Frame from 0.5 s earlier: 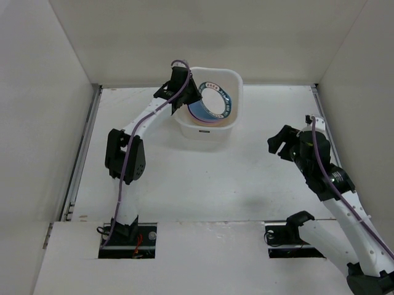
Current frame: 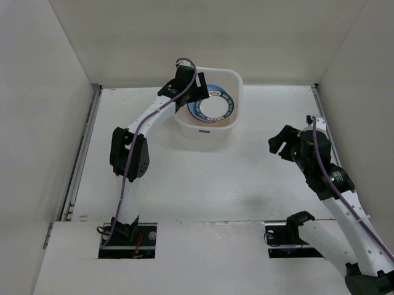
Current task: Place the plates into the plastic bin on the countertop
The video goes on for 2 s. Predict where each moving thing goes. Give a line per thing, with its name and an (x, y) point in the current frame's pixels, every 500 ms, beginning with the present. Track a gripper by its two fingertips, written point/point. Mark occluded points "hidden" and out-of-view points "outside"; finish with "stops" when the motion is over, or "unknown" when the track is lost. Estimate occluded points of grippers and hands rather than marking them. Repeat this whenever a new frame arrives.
robot's left gripper: (190, 98)/(207, 94) (164, 80)/(189, 77) (100, 148)/(123, 136) (83, 179)/(102, 159) (86, 177)/(104, 157)
robot's right gripper: (271, 139)/(286, 144) (262, 136)/(279, 141) (259, 131)/(280, 136) stops

